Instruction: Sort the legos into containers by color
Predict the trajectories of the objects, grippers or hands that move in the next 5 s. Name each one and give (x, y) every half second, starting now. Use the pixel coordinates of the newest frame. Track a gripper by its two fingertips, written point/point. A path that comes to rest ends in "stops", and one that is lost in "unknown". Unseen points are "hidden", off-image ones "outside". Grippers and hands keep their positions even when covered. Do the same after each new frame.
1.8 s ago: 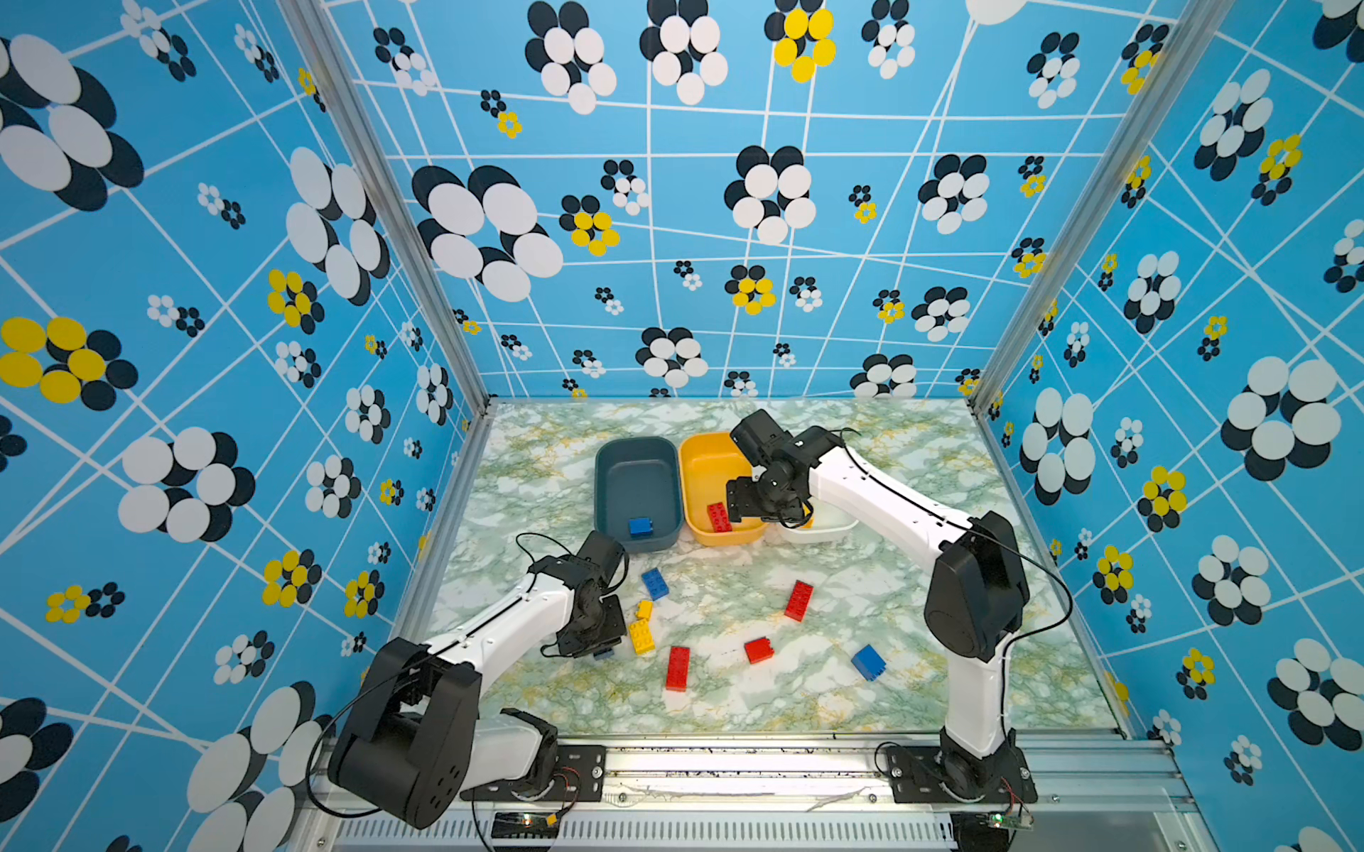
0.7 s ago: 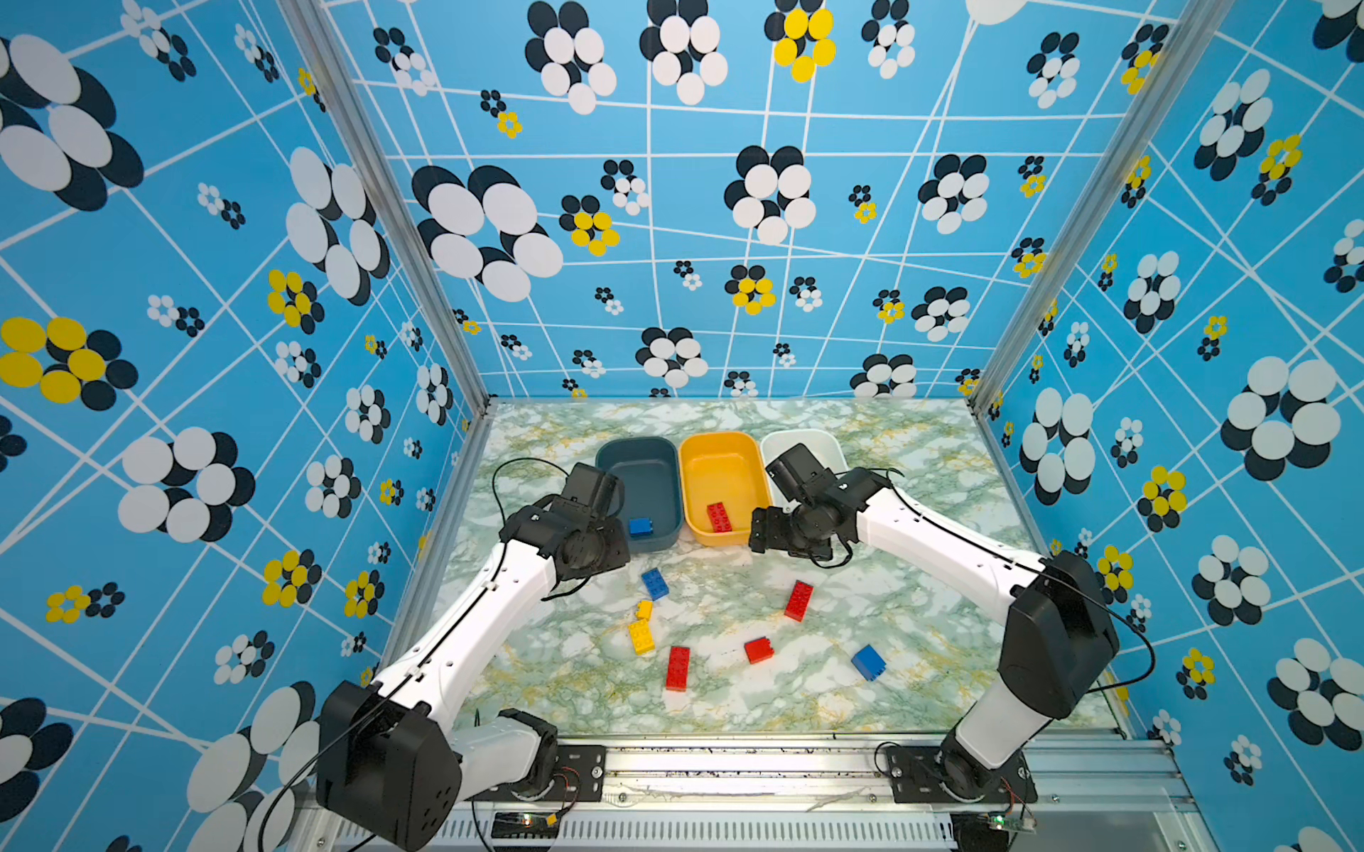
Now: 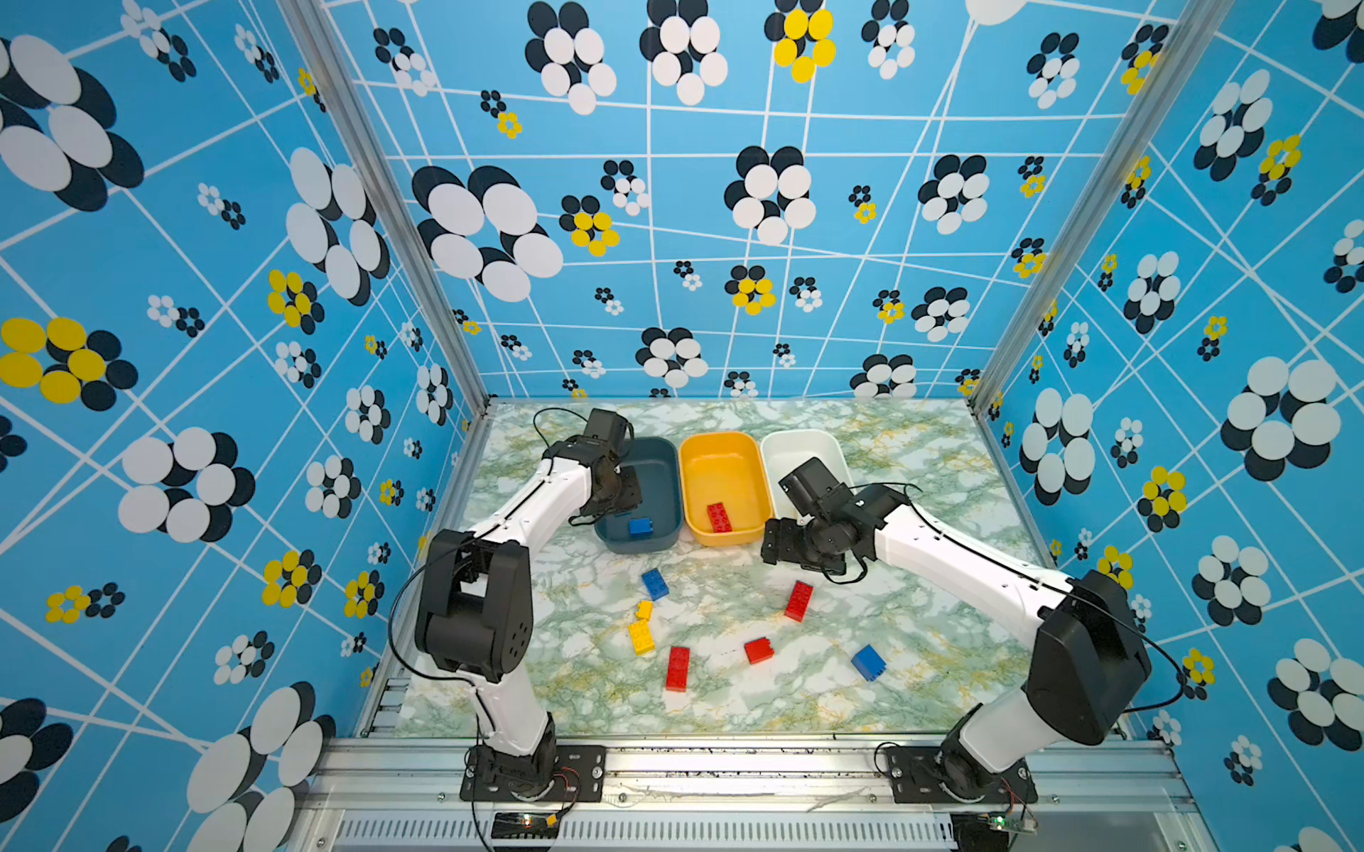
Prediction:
blue lego brick: (867, 662) (867, 662) (867, 662) (867, 662) (867, 662) (867, 662) (865, 660) (859, 650) (775, 573) hidden hidden
robot's left gripper: (614, 505)/(631, 501) (610, 511)/(641, 504) (604, 504)/(643, 494) (609, 521)/(651, 509) (610, 524)/(653, 511) (610, 524)/(654, 511) (610, 526)/(654, 512) (606, 531)/(651, 518) (591, 558)/(637, 543) (577, 587)/(623, 569) (577, 590)/(623, 571)
robot's right gripper: (763, 553)/(809, 561) (779, 565)/(825, 576) (804, 581)/(851, 598) (826, 602)/(873, 628) (842, 632)/(887, 665) (845, 650)/(885, 680) (855, 652)/(879, 669) (851, 644)/(873, 660) (767, 567)/(790, 575) (666, 508)/(688, 510) (637, 505)/(658, 506)

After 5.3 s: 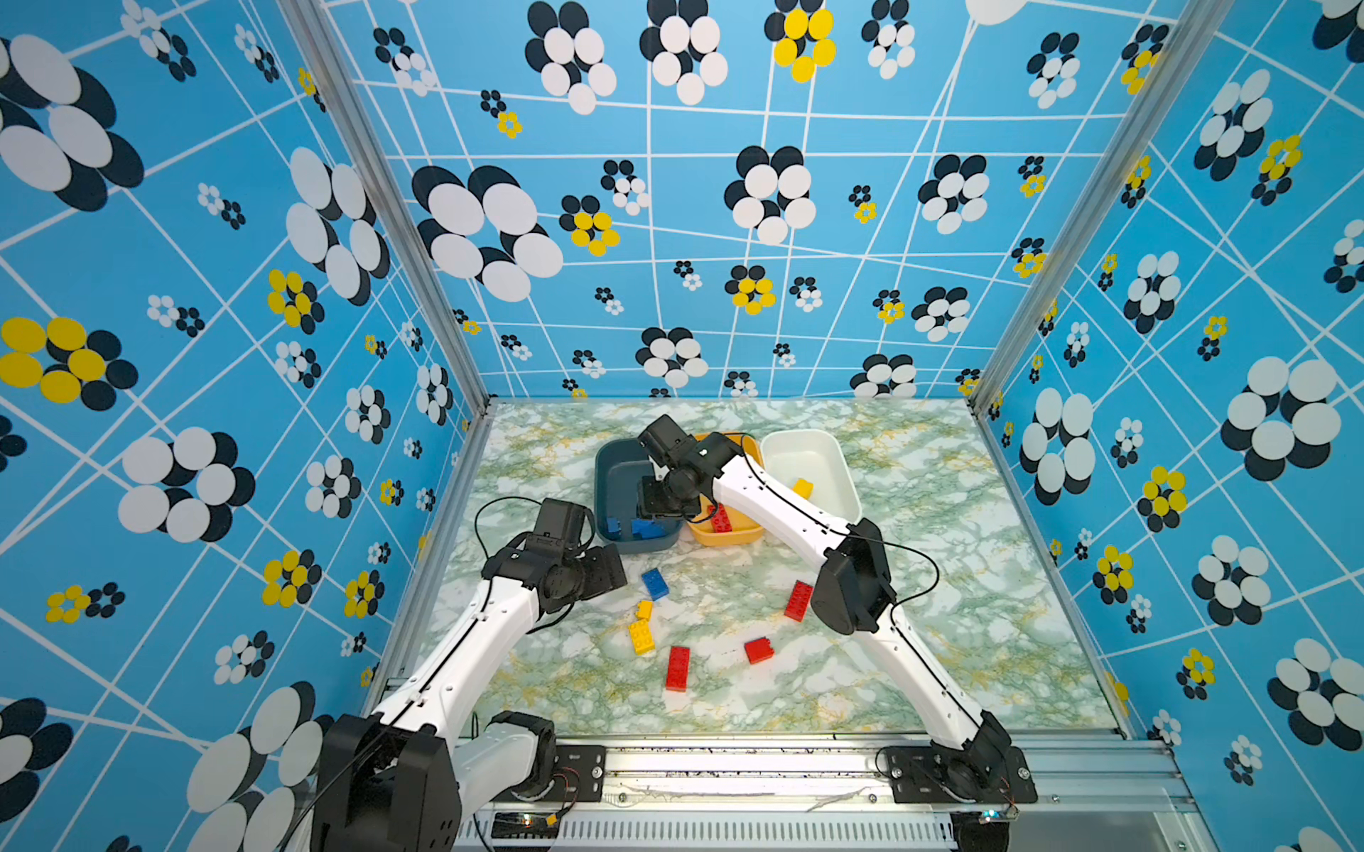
blue lego brick: (654, 584) (654, 584) (654, 584) (654, 584) (654, 584) (655, 584) (657, 575) (659, 546) (659, 512) (659, 482) hidden
robot's left gripper: (576, 590)/(622, 571) (578, 591)/(624, 573) (610, 578)/(653, 566) (638, 570)/(674, 563) (638, 576)/(674, 570) (645, 584)/(669, 579) (650, 578)/(666, 576) (653, 531)/(670, 528) (642, 492)/(658, 489) (633, 495)/(663, 489) (628, 496)/(664, 489)
robot's right gripper: (638, 513)/(664, 513) (638, 512)/(667, 511) (662, 508)/(697, 507) (725, 531)/(761, 537) (740, 533)/(777, 540) (744, 532)/(782, 539) (747, 532)/(785, 540) (752, 536)/(789, 544) (757, 539)/(794, 548) (762, 545)/(800, 555) (766, 548)/(806, 558)

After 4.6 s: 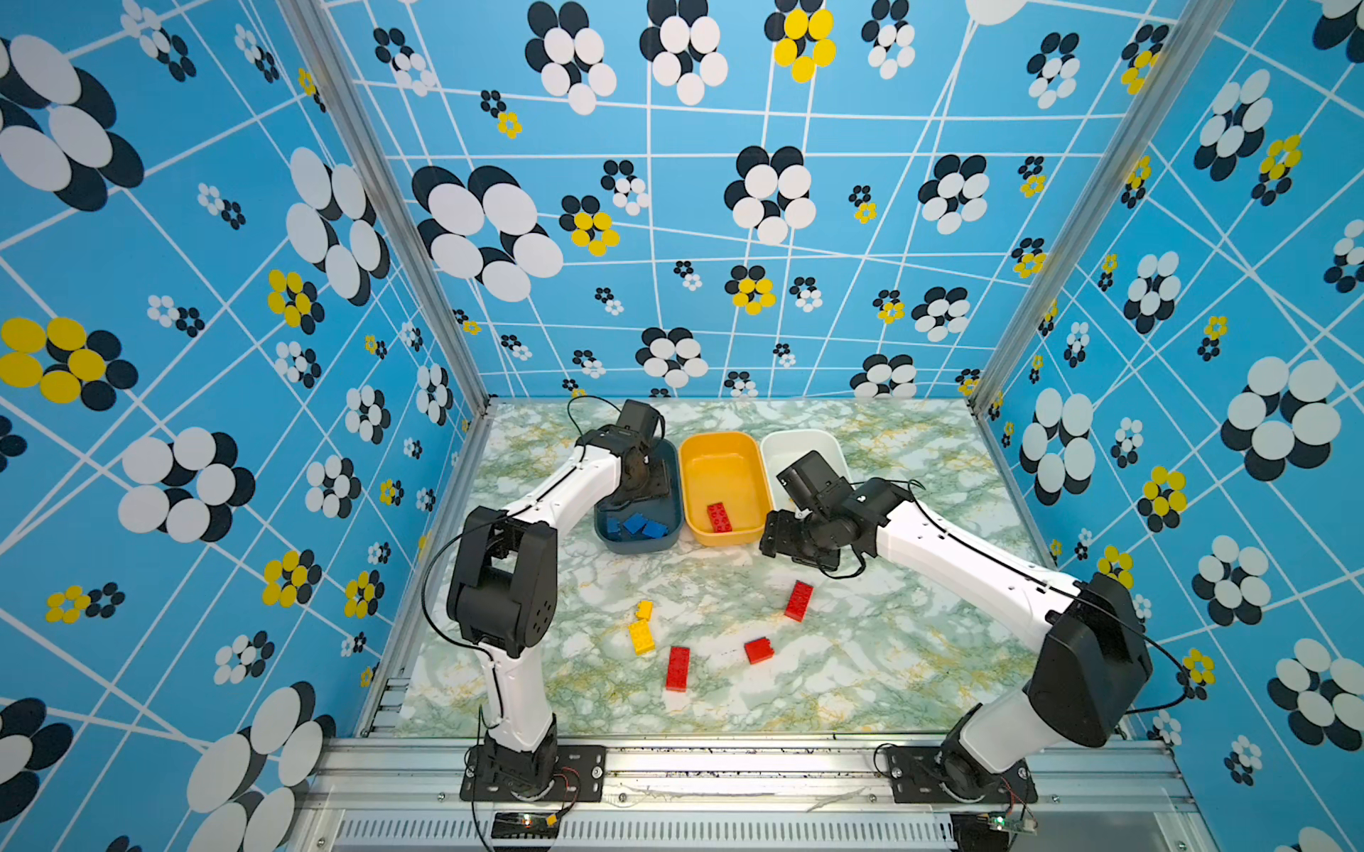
long red lego brick: (799, 601) (799, 601) (799, 601) (799, 601) (800, 602) (786, 580) (756, 533) (740, 510) stops
robot's left gripper: (632, 494)/(663, 488) (626, 497)/(664, 490) (621, 517)/(662, 505) (619, 526)/(662, 512) (618, 525)/(662, 511) (612, 533)/(656, 518) (608, 543)/(653, 527) (605, 553)/(650, 536) stops
robot's right gripper: (762, 545)/(800, 555) (767, 551)/(809, 562) (779, 581)/(821, 592) (779, 593)/(817, 603) (790, 599)/(810, 604) (784, 585)/(800, 589) (737, 509)/(753, 510) (727, 503)/(742, 502) (723, 507)/(746, 505) (727, 507)/(754, 506) (735, 568)/(771, 562)

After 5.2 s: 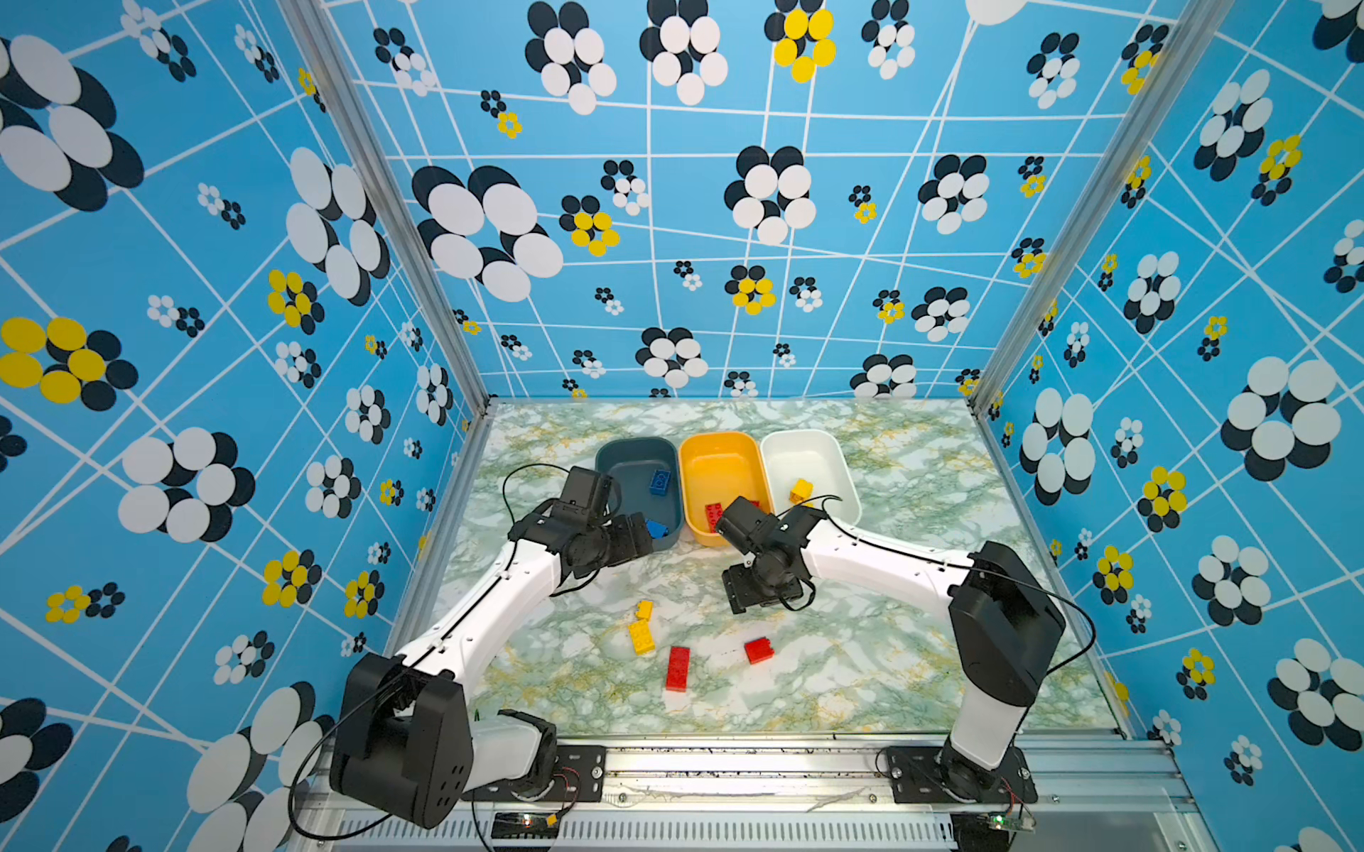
short red lego brick: (759, 650) (759, 650) (759, 650) (759, 650) hidden hidden hidden (731, 514) stops
robot's left gripper: (605, 556)/(650, 539) (604, 561)/(649, 545) (603, 566)/(649, 549) (603, 565)/(649, 547) (603, 563)/(648, 546) (602, 565)/(647, 548) (598, 566)/(644, 548) (596, 571)/(643, 553) (602, 580)/(648, 564) (624, 598)/(661, 592) (629, 604)/(658, 604)
robot's right gripper: (733, 604)/(770, 595) (742, 645)/(779, 634) (742, 653)/(772, 643) (749, 652)/(770, 645) (737, 615)/(758, 609) (725, 505)/(746, 503) (721, 501)/(741, 500) (719, 505)/(746, 502) (728, 505)/(757, 503) (754, 542)/(784, 541) (777, 561)/(808, 563)

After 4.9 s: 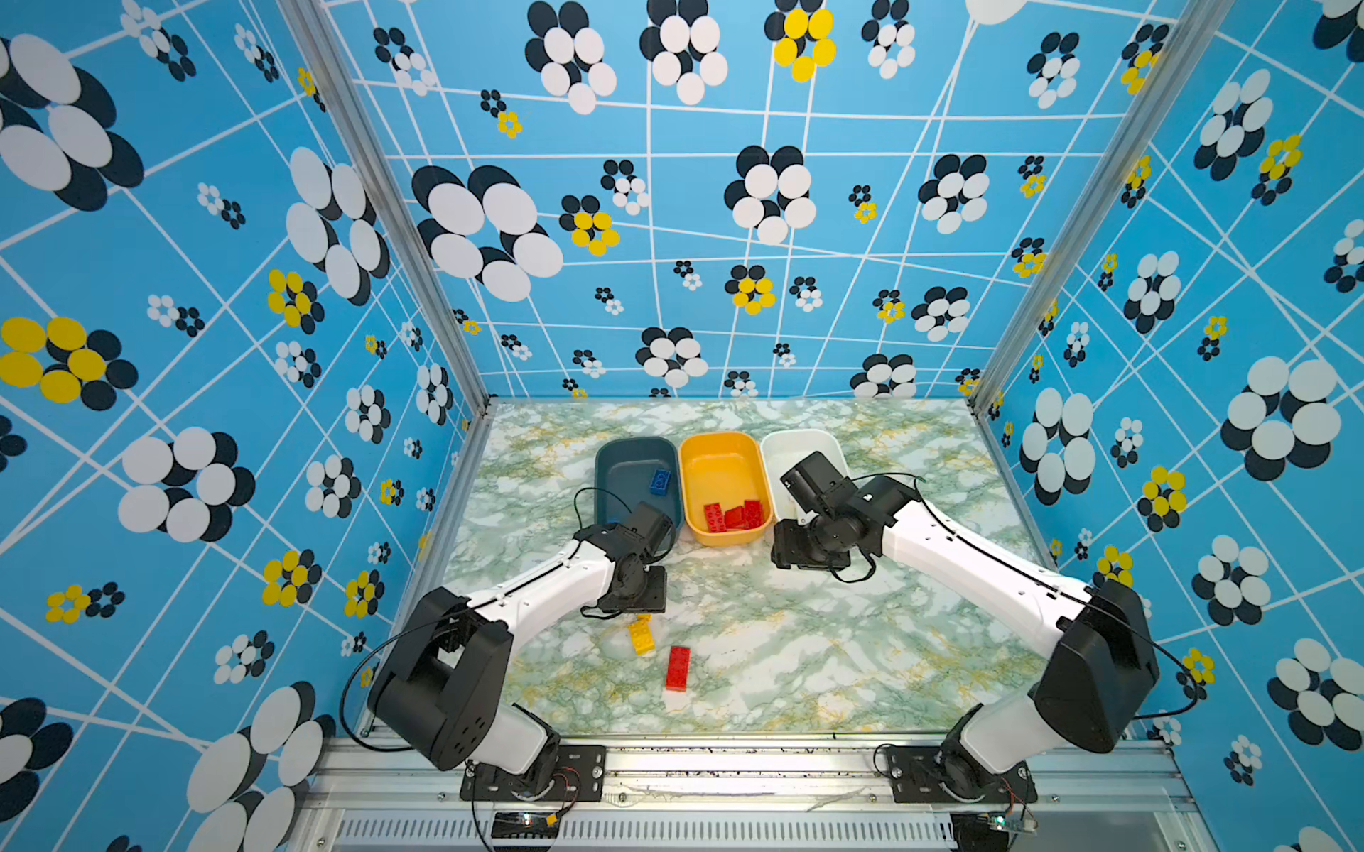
small yellow lego brick: (644, 609) (644, 609) (648, 607) hidden hidden hidden (789, 516) stops
robot's left gripper: (628, 603)/(659, 603) (636, 607)/(659, 608) (645, 602)/(657, 603) (707, 539)/(719, 540) (779, 491)/(791, 492) (785, 499)/(804, 501) (775, 500)/(809, 504) (738, 525)/(777, 529) (668, 573)/(714, 572) (618, 632)/(662, 620) (629, 634)/(663, 620)
robot's right gripper: (773, 558)/(804, 559) (784, 563)/(816, 566) (794, 566)/(826, 570) (817, 584)/(857, 593) (830, 588)/(876, 604) (836, 589)/(882, 606) (832, 584)/(879, 601) (822, 581)/(869, 595) (808, 579)/(854, 591) (799, 573)/(845, 583) (797, 571)/(842, 580)

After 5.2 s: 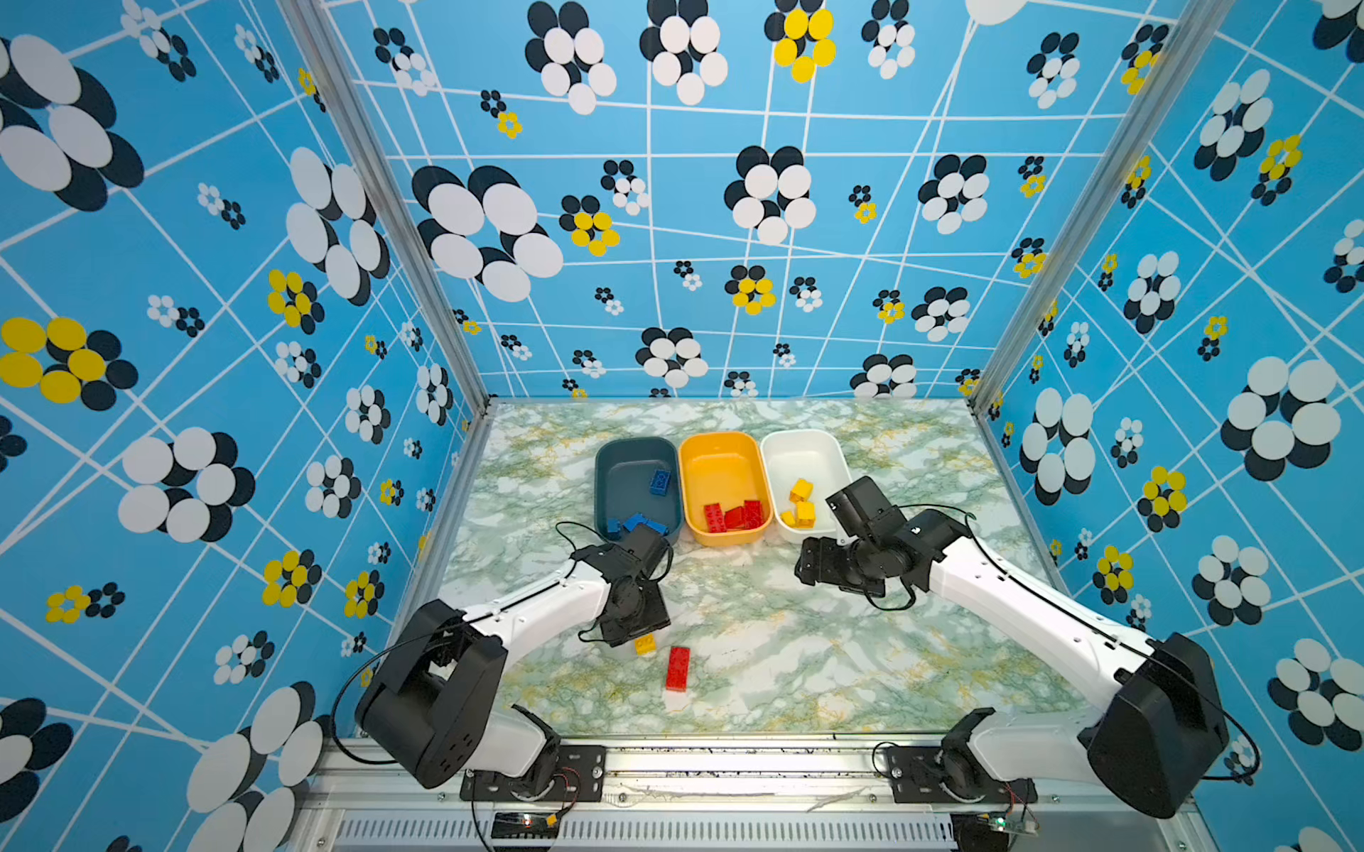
larger yellow lego brick: (641, 637) (646, 635) (671, 597) (730, 543) (789, 507) (802, 501) (793, 499) stops
robot's left gripper: (632, 635)/(661, 623) (636, 639)/(653, 632) (665, 593)/(683, 588) (726, 537)/(744, 534) (784, 501)/(802, 500) (797, 497)/(814, 497) (778, 495)/(809, 494) (773, 497)/(812, 496) (736, 533)/(779, 536) (682, 590)/(725, 597) (658, 643)/(699, 651)
robot's right gripper: (797, 571)/(842, 580) (798, 570)/(844, 579) (813, 574)/(858, 586) (824, 580)/(870, 594) (831, 581)/(877, 597) (837, 584)/(884, 602) (839, 587)/(886, 605) (839, 587)/(886, 605) (836, 586)/(883, 604) stops

